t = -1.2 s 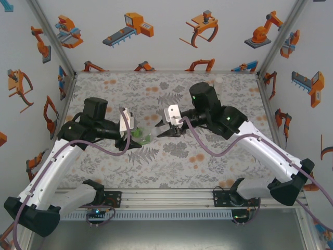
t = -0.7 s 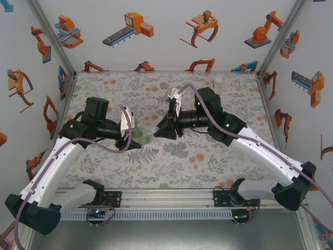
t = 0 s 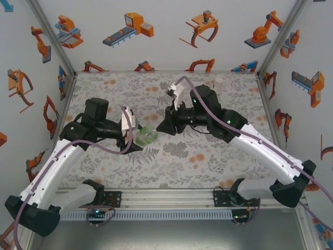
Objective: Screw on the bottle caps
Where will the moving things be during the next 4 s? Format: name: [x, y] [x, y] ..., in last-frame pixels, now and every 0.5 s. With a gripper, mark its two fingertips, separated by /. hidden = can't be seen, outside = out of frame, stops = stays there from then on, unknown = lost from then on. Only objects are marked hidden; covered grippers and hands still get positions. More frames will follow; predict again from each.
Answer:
clear bottle with green label: [148, 135] [171, 112] [180, 101] stops
robot's left gripper: [145, 127]/[146, 144] [143, 125]/[146, 142] [142, 125]/[146, 140] [142, 126]/[147, 140] [138, 124]/[147, 140] [126, 115]/[141, 126] [104, 116]/[122, 120] [103, 119]/[120, 121] [100, 118]/[116, 119]
robot's right gripper: [155, 119]/[159, 114] [170, 95]/[176, 94] [175, 87]/[181, 85] [176, 84]/[182, 83] [173, 77]/[188, 74] [193, 81]/[214, 75] [225, 117]/[245, 115] [229, 125]/[248, 128] [228, 118]/[245, 121]

